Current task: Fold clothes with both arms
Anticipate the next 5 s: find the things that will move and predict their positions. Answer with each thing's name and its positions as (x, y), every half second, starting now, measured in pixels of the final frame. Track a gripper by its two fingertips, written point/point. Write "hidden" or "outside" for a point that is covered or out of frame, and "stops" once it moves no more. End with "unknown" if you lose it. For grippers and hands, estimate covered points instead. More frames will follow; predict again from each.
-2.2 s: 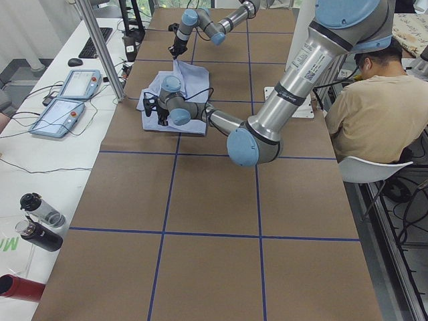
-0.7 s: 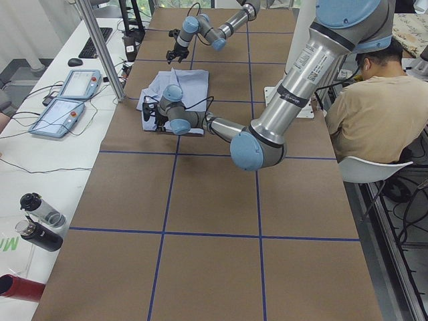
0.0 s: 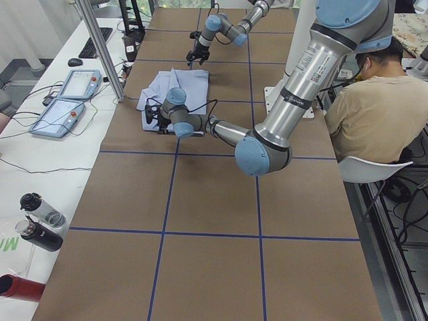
robot's right gripper: (189, 66)/(200, 65) (180, 65)/(191, 64) (167, 66)/(178, 65) (165, 69)/(175, 67) (168, 70)/(173, 69) (167, 65)/(167, 65) (162, 64)/(162, 64) (161, 66)/(161, 66) (160, 68)/(161, 68) (157, 66)/(165, 65) (175, 68)/(184, 66)

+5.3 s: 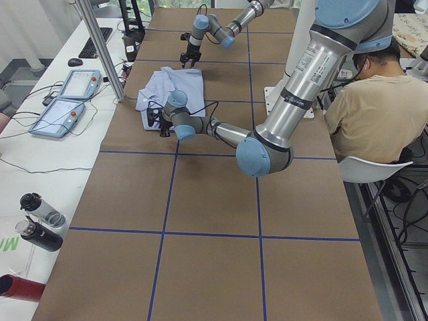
light blue shirt: (173, 100) (173, 100) (173, 100) (173, 100) (173, 100) (173, 100) (174, 99) (183, 97) (206, 92) (219, 89) (220, 90)
robot's left gripper: (162, 136)/(161, 129) (162, 136)/(161, 129) (161, 136)/(160, 129) (161, 136)/(160, 129) (162, 137)/(161, 129) (162, 138)/(161, 131) (162, 138)/(161, 131) (163, 135)/(162, 127) (165, 132)/(164, 125) (178, 126)/(177, 117) (206, 124)/(203, 113)
robot's right gripper: (183, 68)/(192, 66) (191, 70)/(200, 69) (194, 70)/(202, 69) (197, 71)/(205, 70) (197, 72)/(203, 71) (197, 71)/(201, 70) (198, 70)/(198, 70) (215, 68)/(215, 68) (249, 70)/(249, 70) (266, 70)/(268, 67) (250, 64)/(258, 58)

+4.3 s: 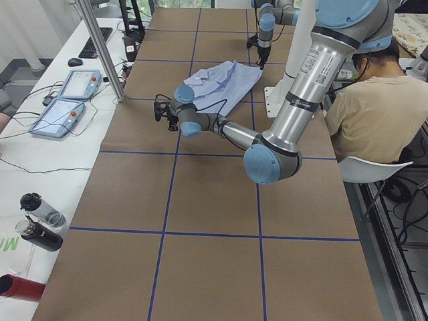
light blue shirt: (219, 89) (220, 89) (221, 90) (221, 90) (221, 90) (221, 90) (217, 92) (210, 96) (205, 97) (201, 99) (198, 100)
robot's left gripper: (171, 129)/(170, 120) (195, 124)/(193, 113) (213, 126)/(209, 115) (214, 128)/(210, 118) (214, 128)/(211, 119) (213, 125)/(212, 123) (197, 123)/(197, 123) (159, 116)/(159, 116) (148, 105)/(148, 104) (145, 106)/(145, 103) (149, 119)/(148, 107)
robot's right gripper: (263, 69)/(263, 69) (260, 67)/(266, 61) (237, 61)/(246, 56) (232, 62)/(240, 56) (230, 64)/(239, 58) (229, 65)/(238, 59) (227, 64)/(236, 58) (225, 63)/(234, 58) (221, 67)/(230, 63) (218, 72)/(226, 68) (222, 79)/(229, 75)

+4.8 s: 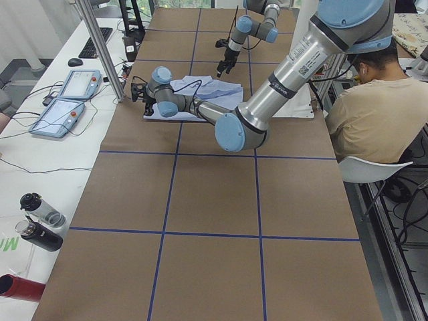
robot's left gripper: (145, 114)/(144, 103) (154, 125)/(154, 113) (156, 129)/(156, 117) stops
robot's right gripper: (219, 77)/(227, 73) (233, 85)/(235, 78) (238, 88)/(235, 81) (236, 92)/(233, 85) (235, 91)/(234, 89) (232, 88)/(232, 87) (232, 79)/(232, 79) (234, 80)/(233, 79) (232, 79)/(229, 71) (226, 85)/(222, 74) (225, 86)/(221, 75)

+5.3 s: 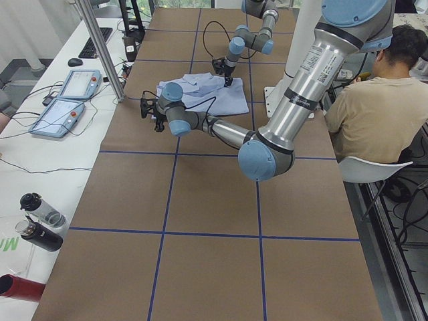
robot's right gripper: (225, 86)/(221, 75) (224, 84)/(220, 73) (222, 75)/(217, 64) (218, 73)/(213, 62) (211, 81)/(206, 69) (208, 88)/(204, 77) (206, 80)/(202, 69) (203, 70)/(198, 59) (208, 79)/(203, 68) (214, 84)/(210, 73) (220, 85)/(214, 75)

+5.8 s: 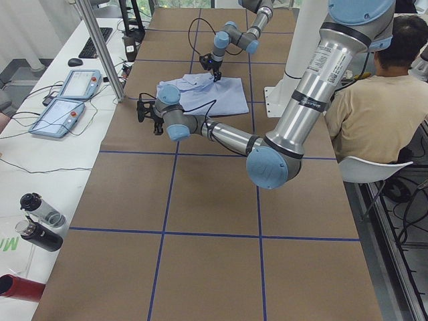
robot's left gripper: (156, 132)/(155, 119) (154, 130)/(153, 117) (155, 130)/(154, 117) (156, 133)/(155, 120) (156, 134)/(155, 121) (156, 134)/(155, 120) (156, 132)/(155, 118) (160, 126)/(160, 113) stops
robot's right gripper: (215, 81)/(210, 71) (210, 73)/(204, 63) (202, 75)/(197, 65) (197, 87)/(193, 76) (198, 88)/(194, 77) (194, 76)/(189, 66) (193, 68)/(187, 58) (198, 62)/(195, 52) (208, 65)/(211, 56) (223, 69)/(231, 63) (230, 74)/(238, 68)

